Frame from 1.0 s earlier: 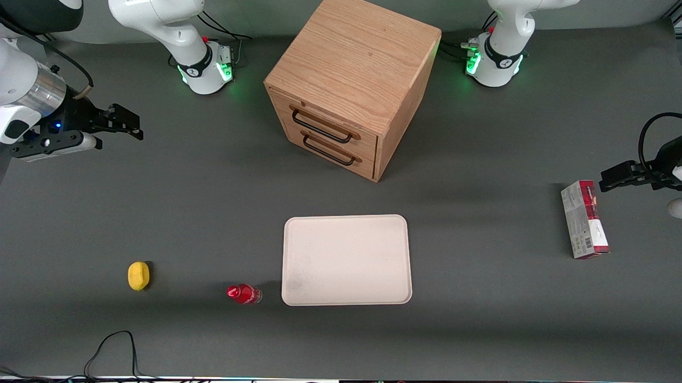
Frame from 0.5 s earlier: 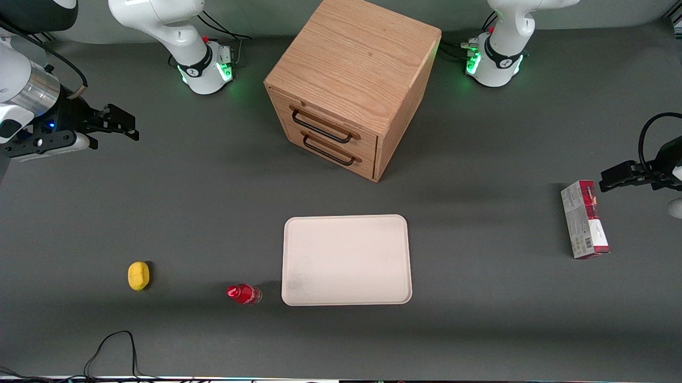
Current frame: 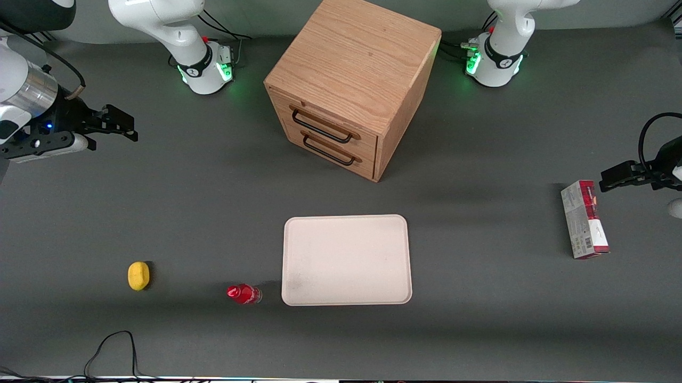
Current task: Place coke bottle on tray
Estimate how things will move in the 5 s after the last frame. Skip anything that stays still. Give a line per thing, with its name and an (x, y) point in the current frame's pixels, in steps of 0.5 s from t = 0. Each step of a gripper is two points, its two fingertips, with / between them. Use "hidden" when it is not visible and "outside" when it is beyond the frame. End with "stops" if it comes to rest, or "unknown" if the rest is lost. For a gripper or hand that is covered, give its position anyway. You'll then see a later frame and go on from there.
red coke bottle: (244, 294) (244, 294) (244, 294) (244, 294) (244, 294) (244, 294) (244, 294) (245, 294) (246, 294) (241, 289) (225, 275)
gripper: (97, 147)/(136, 139) (97, 168)/(137, 159) (153, 233)/(191, 222) (184, 267)/(219, 257) (205, 282)/(240, 273) (219, 286)/(252, 277) (220, 291)/(252, 283) (223, 292)/(251, 285) (232, 291)/(243, 288) (230, 288)/(241, 285) (201, 268)/(213, 265)

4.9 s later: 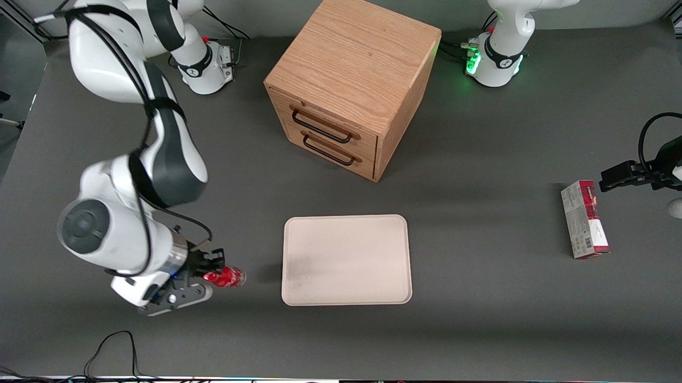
red coke bottle: (225, 277) (224, 270) (264, 283) (292, 279) (293, 279) (290, 283) stops
gripper: (208, 274)/(220, 270) (206, 267)/(218, 263) (248, 278)/(260, 274) (275, 274)/(286, 270) (279, 276)/(289, 272) (278, 280)/(289, 276) (270, 283)/(297, 272) (266, 283)/(298, 271) (225, 249)/(260, 244) (138, 192)/(176, 191) (99, 165)/(136, 161)

